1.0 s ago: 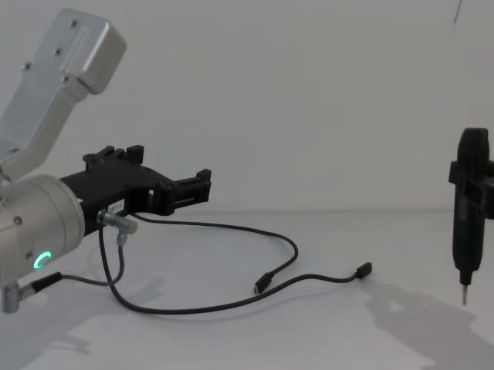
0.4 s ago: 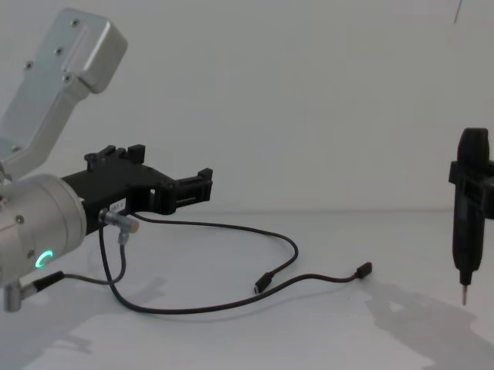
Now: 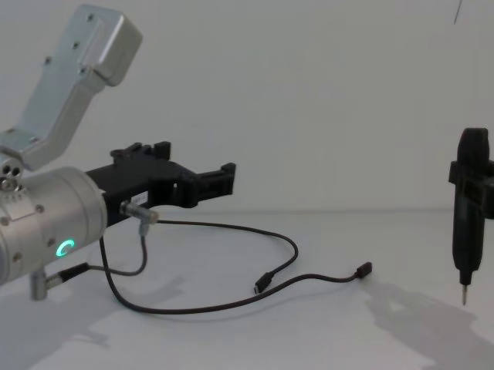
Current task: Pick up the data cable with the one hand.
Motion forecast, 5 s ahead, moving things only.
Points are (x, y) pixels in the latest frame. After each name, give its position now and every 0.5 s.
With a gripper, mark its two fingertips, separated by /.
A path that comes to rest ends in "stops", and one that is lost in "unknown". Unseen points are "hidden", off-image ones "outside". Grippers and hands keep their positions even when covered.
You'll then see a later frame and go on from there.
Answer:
black data cable: (225, 273) (225, 273) (225, 273) (225, 273) (225, 273) (225, 273) (225, 271) (222, 264) (217, 261) (211, 260) (208, 261)
black test pen: (470, 210) (470, 210) (470, 210) (470, 210) (470, 210) (470, 210) (470, 210) (470, 210) (468, 202) (464, 191) (438, 159)
left gripper: (164, 150)/(230, 178) (218, 166)/(278, 192) (260, 204)/(312, 238) (264, 226)/(312, 260) (267, 248)/(313, 281) (280, 269)/(305, 287) (292, 282)/(296, 285) (289, 263)/(293, 267) (279, 254)/(283, 257) (267, 246)/(271, 250) (261, 245)/(265, 249)
right gripper: (453, 173)/(476, 169) (453, 173)/(476, 169) (453, 173)/(476, 169) (453, 173)/(476, 169) (453, 173)/(476, 169) (453, 173)/(476, 169) (453, 173)/(476, 169) (453, 173)/(476, 169) (451, 164)/(475, 161) (449, 154)/(472, 151) (426, 119)/(449, 119)

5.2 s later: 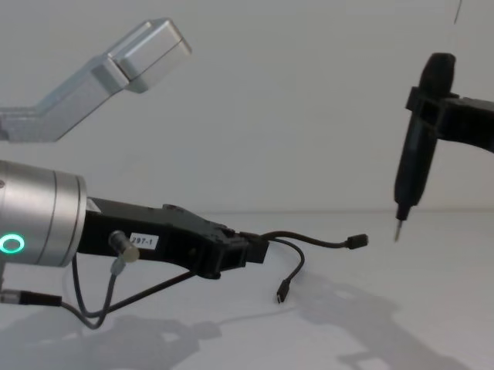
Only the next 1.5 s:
black test pen: (421, 140) (401, 145) (381, 151) (382, 158)
right gripper: (411, 99)/(434, 99) (391, 108)/(413, 106) (370, 116)/(393, 113) (371, 124)/(393, 122)

